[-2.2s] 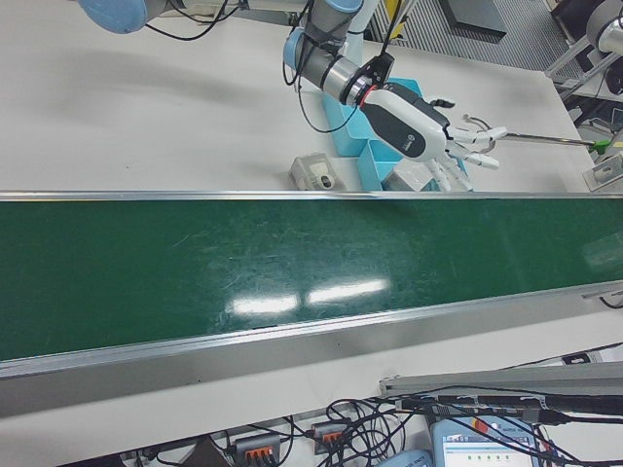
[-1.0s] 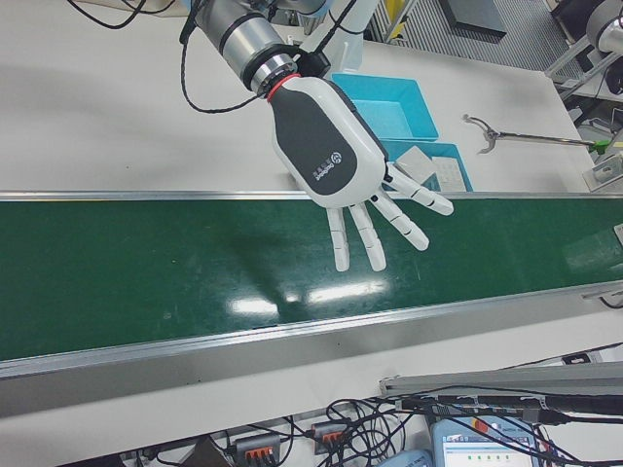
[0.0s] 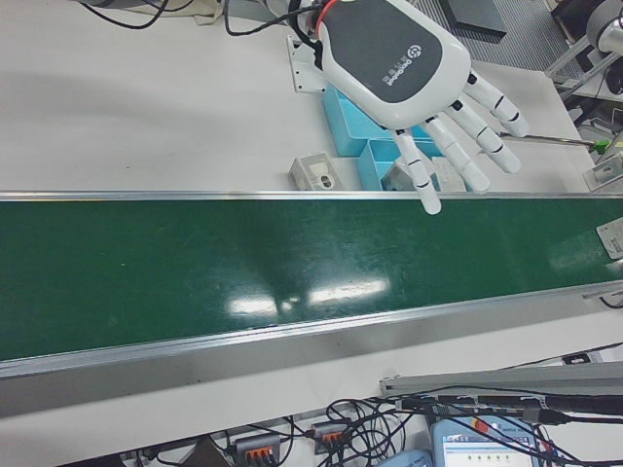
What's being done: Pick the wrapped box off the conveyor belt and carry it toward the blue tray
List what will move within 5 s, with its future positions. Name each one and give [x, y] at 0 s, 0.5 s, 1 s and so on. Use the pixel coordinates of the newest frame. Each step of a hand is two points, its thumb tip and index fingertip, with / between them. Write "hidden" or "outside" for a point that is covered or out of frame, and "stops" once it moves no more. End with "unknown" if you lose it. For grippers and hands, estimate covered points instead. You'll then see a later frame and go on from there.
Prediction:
white plastic-wrapped box: [613, 237] [608, 236] [605, 235] [601, 233] [598, 232] [592, 232] [587, 232] [579, 232] [569, 232] [557, 233] [545, 234]
white five-fingered robot hand: [450, 86]/[525, 132] [414, 109]/[477, 145] [351, 107]/[419, 169] [288, 104]/[360, 194] [224, 102]/[301, 219] [231, 109]/[304, 224] [241, 116]/[309, 228] [251, 126]/[306, 235] [262, 140]/[297, 245] [260, 134]/[286, 238] [258, 126]/[276, 231]

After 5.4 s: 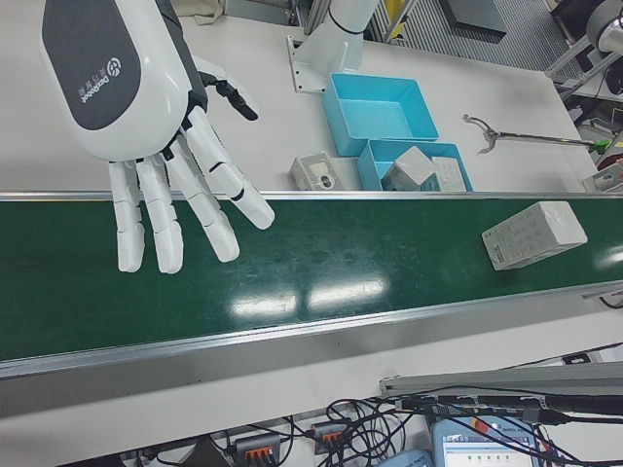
white plastic-wrapped box: [534, 234] [521, 235] [508, 236] [495, 237] [481, 237] [466, 238] [450, 239] [435, 239] [417, 240] [399, 241] [381, 242]
white five-fingered robot hand: [255, 119]/[267, 225] [246, 130]/[264, 228] [247, 130]/[281, 225] [247, 130]/[298, 222] [247, 128]/[313, 217] [242, 119]/[314, 207] [237, 110]/[316, 197] [234, 103]/[318, 189] [243, 110]/[325, 190] [278, 134]/[353, 209] [312, 159]/[380, 227]
human hand: [619, 162]/[617, 176] [612, 162]/[604, 173] [613, 161]/[604, 171] [614, 160]/[604, 168] stops

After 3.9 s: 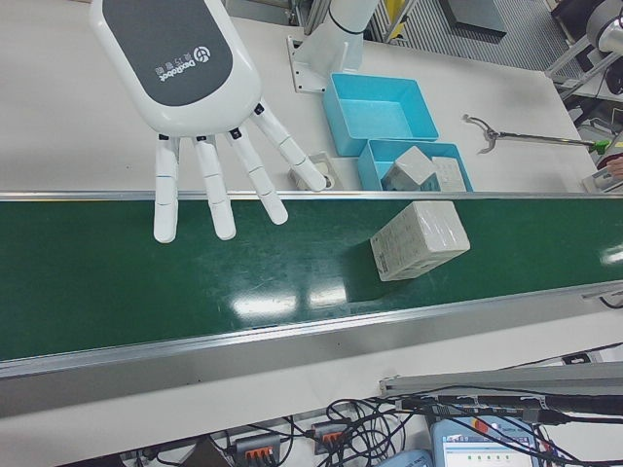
white plastic-wrapped box: [420, 240] [401, 241] [383, 242] [365, 243] [346, 244] [325, 245] [303, 246] [281, 247] [256, 248] [231, 249] [200, 251]
white five-fingered robot hand: [238, 107]/[321, 188] [273, 131]/[349, 206] [307, 155]/[377, 224] [342, 179]/[404, 243] [342, 188]/[402, 253] [338, 196]/[397, 264] [322, 207]/[376, 281] [317, 184]/[353, 224] [312, 154]/[338, 221] [305, 121]/[326, 238] [248, 143]/[247, 269]

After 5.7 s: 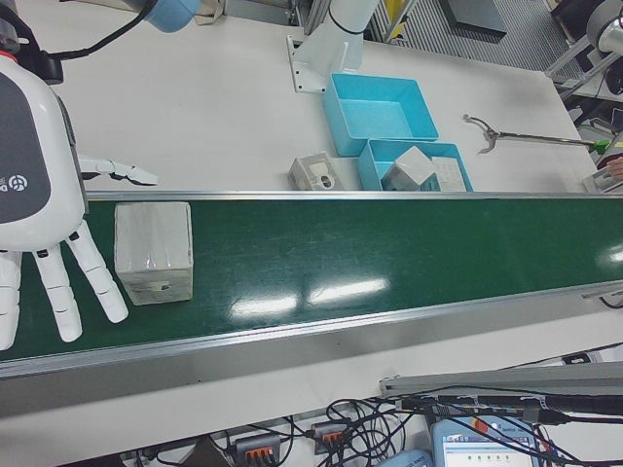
white plastic-wrapped box: [154, 253] [122, 254] [92, 255] [62, 257] [37, 258] hidden hidden hidden hidden hidden hidden
white five-fingered robot hand: [158, 182]/[121, 318] [143, 198]/[125, 315] [117, 185]/[112, 276] [72, 129]/[71, 181] [35, 83]/[37, 101] outside outside outside outside outside outside

